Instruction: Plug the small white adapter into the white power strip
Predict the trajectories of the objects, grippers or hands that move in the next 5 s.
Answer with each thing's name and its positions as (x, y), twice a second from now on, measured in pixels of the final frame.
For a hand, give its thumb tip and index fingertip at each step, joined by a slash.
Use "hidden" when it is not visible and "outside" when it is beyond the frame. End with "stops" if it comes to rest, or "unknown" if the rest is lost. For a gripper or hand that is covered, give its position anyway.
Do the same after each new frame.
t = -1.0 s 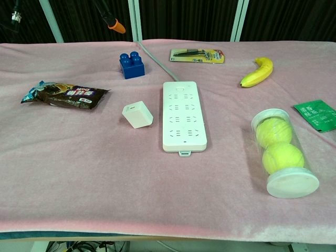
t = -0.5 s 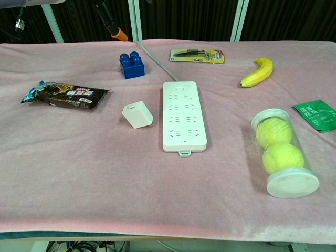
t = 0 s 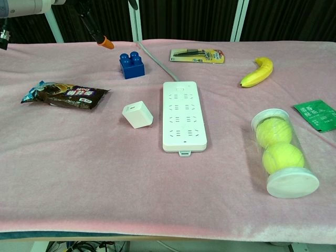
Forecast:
small white adapter: (138, 114) (138, 114) (138, 114) (138, 114) (140, 113) (142, 113) (150, 95) (163, 81) (165, 83) (166, 86) (168, 90)
five-fingered robot hand: (112, 47)/(136, 8) (85, 79)/(108, 46) (89, 119)/(109, 92) (116, 116)/(123, 100) (132, 114)/(135, 102) (137, 116)/(138, 103) (143, 96)/(145, 83) (157, 81)/(160, 68) (160, 83)/(165, 70) (162, 86)/(167, 73) (164, 90)/(169, 77)

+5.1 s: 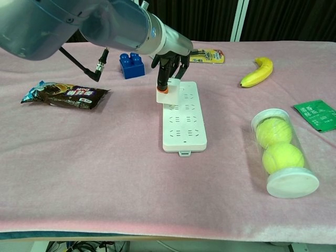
small white adapter: (168, 91) (171, 93) (172, 93) (173, 93) (174, 96) (174, 97) (169, 99) (179, 98) stops
white power strip: (184, 117) (184, 118) (185, 118) (185, 118) (185, 118) (185, 118) (185, 118) (191, 117) stops
five-fingered robot hand: (164, 91)/(170, 78) (166, 94)/(172, 80) (167, 95)/(174, 80) (169, 97)/(176, 82) (172, 102)/(178, 85) (172, 103)/(178, 86) (170, 107)/(174, 90) (178, 109)/(184, 91) (178, 112)/(183, 94) (177, 111)/(187, 86) (157, 92)/(181, 59)

